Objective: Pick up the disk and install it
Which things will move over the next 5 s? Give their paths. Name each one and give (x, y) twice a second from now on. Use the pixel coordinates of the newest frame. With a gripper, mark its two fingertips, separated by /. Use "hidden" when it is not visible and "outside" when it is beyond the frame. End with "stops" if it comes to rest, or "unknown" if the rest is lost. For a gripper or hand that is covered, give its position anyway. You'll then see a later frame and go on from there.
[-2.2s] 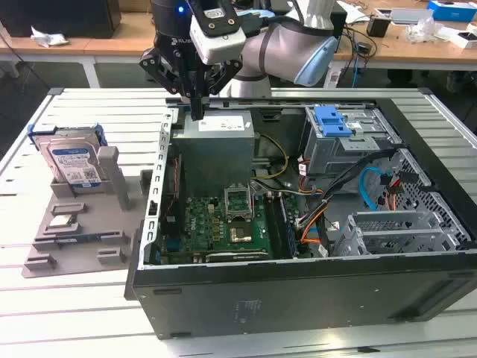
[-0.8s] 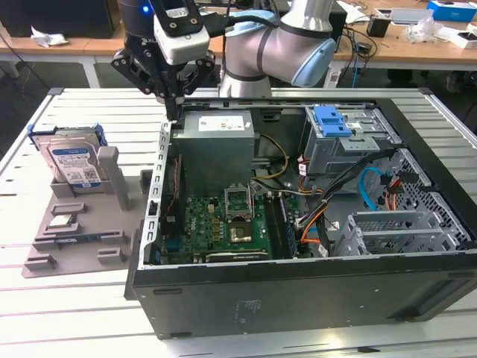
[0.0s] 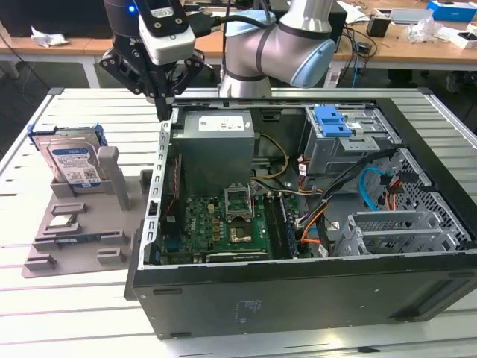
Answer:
gripper: (170, 118)/(169, 118) (164, 118)/(164, 118) (156, 118)/(156, 118) (150, 118)/(149, 118) (141, 118)/(140, 118) (136, 118)/(136, 118) (132, 118)/(132, 118) (127, 118)/(127, 118) (123, 119)/(122, 119) (119, 119)/(119, 119) (115, 119)/(115, 119)

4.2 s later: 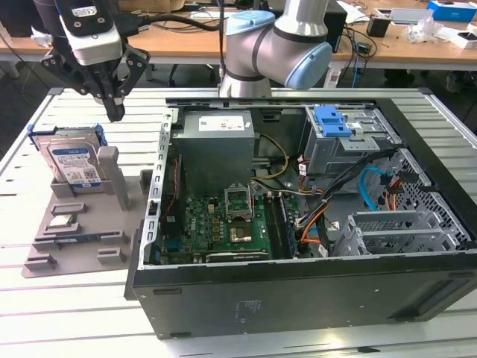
gripper: (122, 119)/(121, 119) (118, 119)/(117, 119) (114, 119)/(113, 119) (108, 119)/(108, 119) (103, 119)/(103, 119) (97, 119)/(96, 119) (91, 119)/(90, 119) (88, 119)/(87, 119) (84, 120)/(84, 120) (82, 120)/(81, 120) (80, 120)/(79, 120)

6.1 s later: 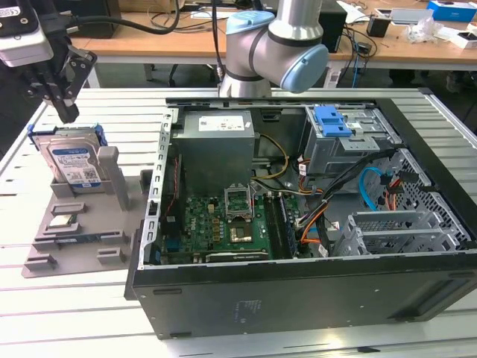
gripper: (74, 120)/(74, 120) (72, 120)/(71, 120) (69, 120)/(68, 120) (65, 120)/(65, 120) (62, 120)/(61, 120) (59, 120)/(58, 120) (53, 121)/(53, 121) (51, 121)/(50, 121) (49, 121)/(48, 121) (44, 121)/(44, 121) (41, 122)/(40, 122)

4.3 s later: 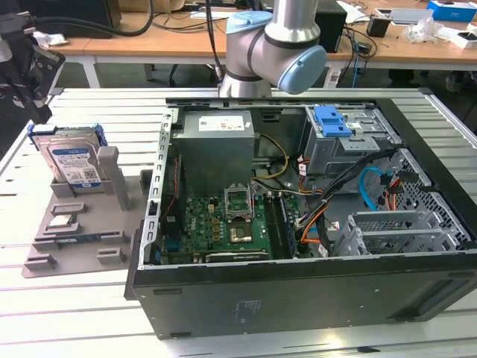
gripper: (46, 121)/(46, 121) (42, 121)/(42, 121) (37, 122)/(37, 122) (32, 122)/(31, 122) (25, 123)/(25, 123) (16, 124)/(16, 124) (10, 124)/(10, 124) stops

